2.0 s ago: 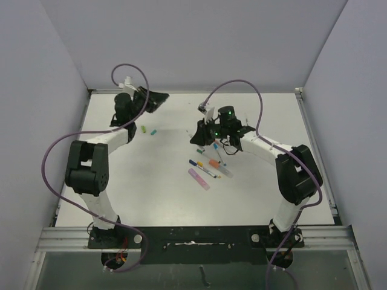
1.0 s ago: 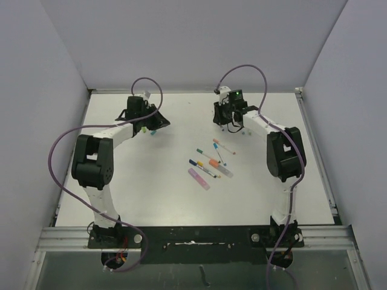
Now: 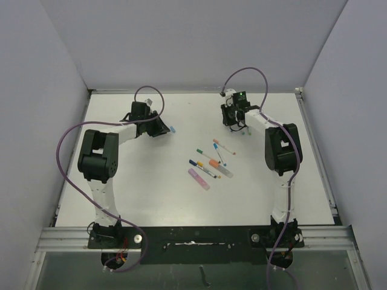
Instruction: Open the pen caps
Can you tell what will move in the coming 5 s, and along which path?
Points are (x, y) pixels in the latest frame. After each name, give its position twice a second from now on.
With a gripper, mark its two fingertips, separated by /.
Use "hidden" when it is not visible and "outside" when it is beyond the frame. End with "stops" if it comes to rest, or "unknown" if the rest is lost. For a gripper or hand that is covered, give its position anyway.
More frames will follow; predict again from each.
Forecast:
white pen with orange end: (224, 147) (224, 147) (224, 147) (224, 147) (224, 147) (224, 147) (224, 147) (224, 147) (222, 145) (209, 134) (200, 131)
orange pen cap: (216, 141) (216, 141) (216, 141) (216, 141) (216, 141) (216, 141) (216, 141) (216, 141) (216, 137) (203, 126) (194, 123)
robot's left gripper: (166, 132)/(169, 130) (163, 134)/(168, 131) (161, 116)/(170, 110) (160, 117)/(171, 109) (161, 116)/(171, 109) (161, 116)/(171, 109) (161, 116)/(171, 110) (160, 119)/(171, 112) (167, 121)/(177, 114) (184, 132)/(193, 123) (189, 124)/(195, 118)
robot's right gripper: (224, 123)/(227, 122) (226, 123)/(229, 122) (226, 125)/(231, 123) (225, 126)/(235, 122) (215, 135)/(225, 129) (218, 144)/(227, 139) (219, 147)/(228, 142) (220, 147)/(226, 144) (221, 144)/(223, 143) (206, 128)/(208, 127) (195, 131)/(197, 129)

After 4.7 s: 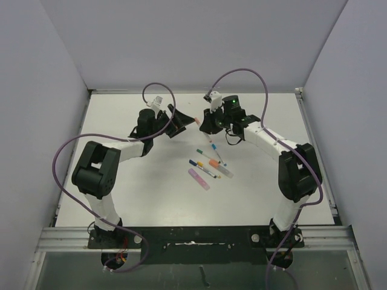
white pen with orange end: (203, 130) (197, 133) (196, 134) (197, 135) (198, 136) (197, 136) (196, 136) (204, 146) (212, 127) (221, 125) (223, 127)
orange pen cap: (197, 121) (191, 124) (190, 124) hidden hidden hidden (187, 123) (159, 107) (167, 124) (167, 131) (168, 133)
robot's left gripper: (186, 127)/(194, 119) (191, 122)/(195, 118) (192, 121)/(194, 119) (193, 120)/(193, 120) (196, 123)/(196, 123) (195, 122)/(195, 122) (190, 121)/(190, 120) (159, 102)/(160, 101) (167, 123)/(168, 122) (168, 128)/(169, 127) (168, 131)/(169, 130)
robot's right gripper: (200, 129)/(202, 128) (193, 132)/(195, 131) (192, 132)/(194, 131) (192, 132)/(194, 131) (190, 133)/(194, 130) (191, 132)/(193, 131) (189, 131)/(191, 130) (198, 144)/(200, 143) (206, 118)/(208, 117) (216, 120)/(218, 119) (217, 124)/(219, 123)

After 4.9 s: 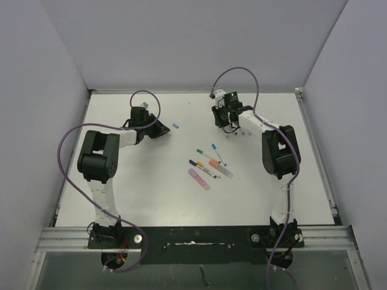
white pen with bright blue end: (219, 155) (219, 155) (219, 155) (219, 155) (219, 155) (219, 155) (219, 155) (219, 155) (220, 154) (212, 139) (202, 138)
bright blue pen cap: (214, 146) (214, 146) (214, 146) (214, 146) (214, 146) hidden hidden hidden hidden (204, 127) (197, 129)
robot's left gripper: (168, 131)/(169, 130) (167, 133)/(169, 132) (164, 134)/(168, 130) (161, 124)/(171, 115) (164, 125)/(172, 117) (165, 126)/(173, 118) (165, 129)/(173, 121) (165, 128)/(173, 121) (166, 129)/(174, 121) (179, 133)/(188, 125) (186, 133)/(195, 126)
robot's right gripper: (217, 124)/(219, 122) (217, 126)/(219, 125) (217, 129)/(219, 128) (214, 130)/(223, 126) (205, 135)/(215, 129) (209, 146)/(218, 141) (210, 150)/(218, 146) (213, 153)/(220, 149) (217, 151)/(219, 150) (209, 137)/(212, 136) (196, 133)/(199, 132)

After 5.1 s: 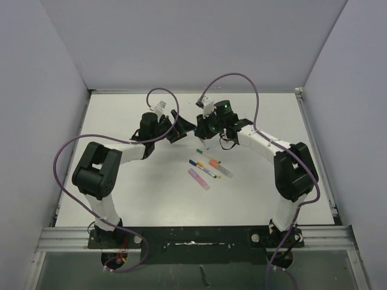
white pen with bright blue end: (200, 138) (195, 140) (195, 140) (195, 140) (195, 140) (195, 140) (197, 143) (203, 146) (209, 129) (214, 128) (215, 131)
robot's left gripper: (187, 134)/(196, 126) (190, 132)/(195, 128) (192, 130)/(194, 129) (192, 130)/(193, 129) (192, 130)/(193, 129) (192, 129)/(193, 128) (191, 129)/(192, 128) (162, 106)/(162, 105) (166, 123)/(167, 122) (166, 137)/(167, 135) (165, 138)/(167, 137)
robot's right gripper: (195, 134)/(197, 133) (190, 137)/(192, 136) (189, 137)/(191, 135) (187, 138)/(192, 134) (187, 138)/(191, 135) (187, 138)/(191, 135) (189, 137)/(191, 136) (201, 153)/(203, 151) (204, 126)/(207, 125) (208, 128)/(211, 126) (211, 130)/(213, 128)

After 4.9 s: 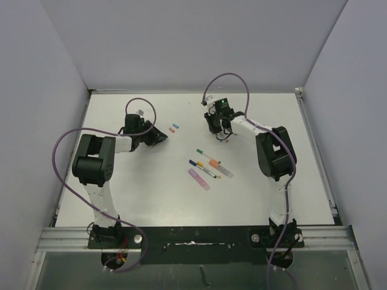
white pen with green end: (209, 156) (209, 156) (209, 156) (209, 156) (209, 156) (209, 156) (209, 156) (209, 156) (209, 155) (207, 149) (202, 136)
green pen cap: (200, 151) (200, 151) (200, 151) (200, 151) (200, 151) hidden hidden (200, 151) (200, 150) (199, 143) (194, 128)
robot's left gripper: (165, 138)/(167, 136) (165, 138)/(167, 136) (160, 135)/(169, 124) (160, 126)/(168, 117) (162, 123)/(169, 115) (163, 124)/(169, 116) (163, 124)/(170, 117) (164, 124)/(170, 116) (164, 124)/(170, 117) (164, 129)/(171, 121) (179, 133)/(188, 125)
robot's right gripper: (210, 130)/(213, 128) (210, 130)/(213, 128) (210, 131)/(212, 130) (207, 132)/(214, 128) (206, 128)/(216, 122) (197, 146)/(206, 140) (201, 154)/(208, 148) (202, 157)/(208, 151) (204, 157)/(209, 153) (205, 151)/(207, 150) (198, 134)/(201, 132)

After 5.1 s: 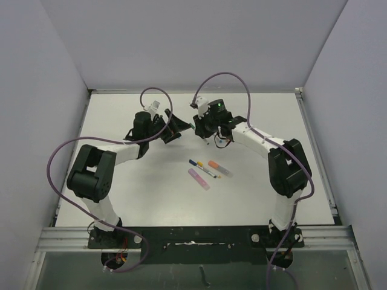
white pen with green end: (199, 134) (196, 137) (193, 139) (192, 139) (192, 139) (192, 139) (193, 139) (192, 138) (189, 136) (190, 137) (203, 147)
green pen cap: (192, 126) (189, 128) (187, 130) (186, 130) (186, 130) (186, 130) (186, 130) (185, 129) (182, 128) (180, 127) hidden
robot's left gripper: (181, 134)/(190, 126) (181, 134)/(190, 126) (185, 131)/(189, 128) (187, 129)/(188, 129) (187, 130)/(188, 129) (187, 129)/(188, 129) (188, 129)/(189, 128) (186, 128)/(187, 127) (182, 127)/(183, 126) (181, 125)/(181, 124) (158, 111)/(158, 110)
robot's right gripper: (196, 133)/(198, 131) (188, 136)/(190, 135) (188, 139)/(190, 137) (187, 139)/(190, 136) (185, 140)/(191, 135) (185, 139)/(189, 136) (186, 140)/(189, 136) (187, 138)/(188, 136) (185, 136)/(187, 135) (187, 137)/(189, 136) (200, 148)/(202, 146)

